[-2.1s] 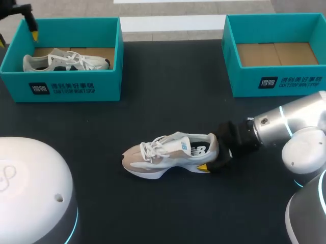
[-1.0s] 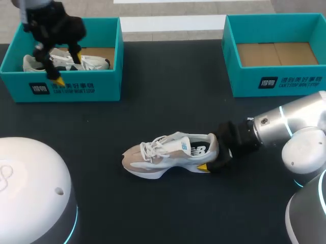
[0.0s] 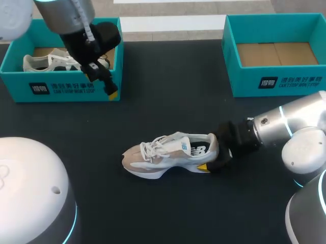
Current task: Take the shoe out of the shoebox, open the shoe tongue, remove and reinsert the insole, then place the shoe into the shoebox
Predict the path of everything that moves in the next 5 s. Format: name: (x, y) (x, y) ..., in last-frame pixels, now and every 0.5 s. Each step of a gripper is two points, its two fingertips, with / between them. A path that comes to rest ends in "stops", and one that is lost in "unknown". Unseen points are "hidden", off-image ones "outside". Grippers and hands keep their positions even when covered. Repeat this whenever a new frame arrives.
white shoe tongue: (176, 145) (176, 145) (176, 145) (174, 145) (172, 145) (170, 145) (165, 146) (167, 145) (167, 145) (167, 145) (164, 146)
robot's left gripper: (95, 83)/(113, 99) (118, 110)/(144, 122) (145, 131)/(173, 141) (161, 138)/(190, 140) (161, 146)/(189, 149) (150, 148)/(177, 151) (158, 150)/(170, 151) (155, 145)/(183, 148) (155, 146)/(182, 150) (148, 147)/(175, 150) (158, 149)/(166, 149)

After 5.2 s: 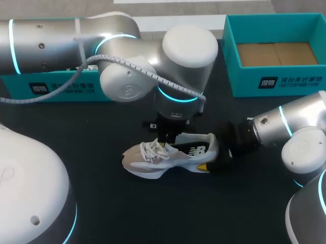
white shoe tongue: (163, 146) (156, 142) (142, 143) (141, 141) (140, 140) (145, 138) (149, 136) (151, 135) (153, 135) stops
robot's left gripper: (164, 146)/(165, 146) (153, 137)/(154, 138) (132, 140)/(133, 140) (126, 151)/(131, 153) (123, 136)/(144, 146) (149, 113)/(165, 135) (183, 108)/(185, 125) (189, 117)/(189, 117) (186, 130)/(186, 130) (192, 138)/(192, 139) (188, 145)/(188, 146)

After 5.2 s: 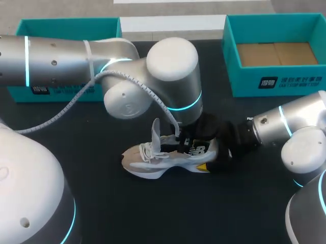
white shoe tongue: (156, 135) (157, 136) (158, 136) (159, 136) (160, 136) (161, 138) (161, 141) (160, 145) stops
robot's left gripper: (190, 147)/(190, 147) (190, 152)/(190, 153) (191, 154)/(191, 154) (191, 153)/(191, 154) (189, 153)/(189, 154) (187, 158)/(187, 158) (185, 155)/(184, 160) (185, 161)/(184, 162) (184, 159)/(184, 159) (185, 151)/(185, 151) (184, 146)/(184, 147)

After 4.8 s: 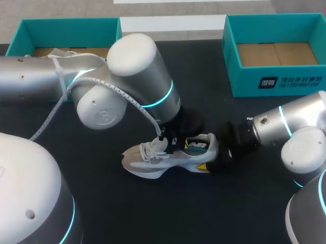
white shoe tongue: (160, 144) (158, 144) (160, 143) (165, 142) (168, 142) (168, 140) (167, 139) stops
blue and black insole: (172, 151) (171, 148) (172, 143) (181, 141) (188, 142) stops
robot's left gripper: (184, 148)/(184, 149) (177, 143)/(177, 144) (173, 136)/(173, 136) (192, 135)/(192, 135) (201, 141)/(201, 144) (192, 136)/(195, 149) (197, 138)/(201, 150) (200, 138)/(205, 149) (198, 136)/(203, 146) (198, 138)/(199, 140) (197, 139)/(198, 140)

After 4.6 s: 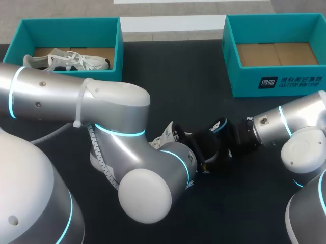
blue and black insole: (187, 140) (190, 140) (191, 136) (190, 131) (189, 122) (188, 112) (187, 109) (192, 104) (197, 95) (203, 82) (208, 67)
robot's left gripper: (198, 139)/(199, 140) (198, 138)/(198, 140) (202, 133)/(203, 135) (199, 131)/(200, 132) (198, 116)/(199, 118) (198, 104)/(198, 105) (196, 101)/(197, 103) (197, 96)/(197, 98) (204, 87)/(205, 88) (212, 74)/(214, 75) (218, 55)/(219, 56)

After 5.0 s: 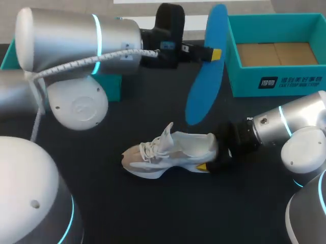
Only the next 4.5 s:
blue and black insole: (208, 67) (208, 52) (200, 46) (189, 49) (192, 39) (191, 27) (191, 23) (196, 24) (193, 33) (190, 43)
robot's left gripper: (218, 55)/(219, 56) (221, 43)/(222, 44) (201, 49)/(201, 51) (195, 51)/(193, 52) (196, 35)/(194, 36) (195, 18)/(193, 19) (192, 17)/(190, 18) (209, 7)/(209, 8) (199, 10)/(199, 10) (198, 25)/(198, 24)

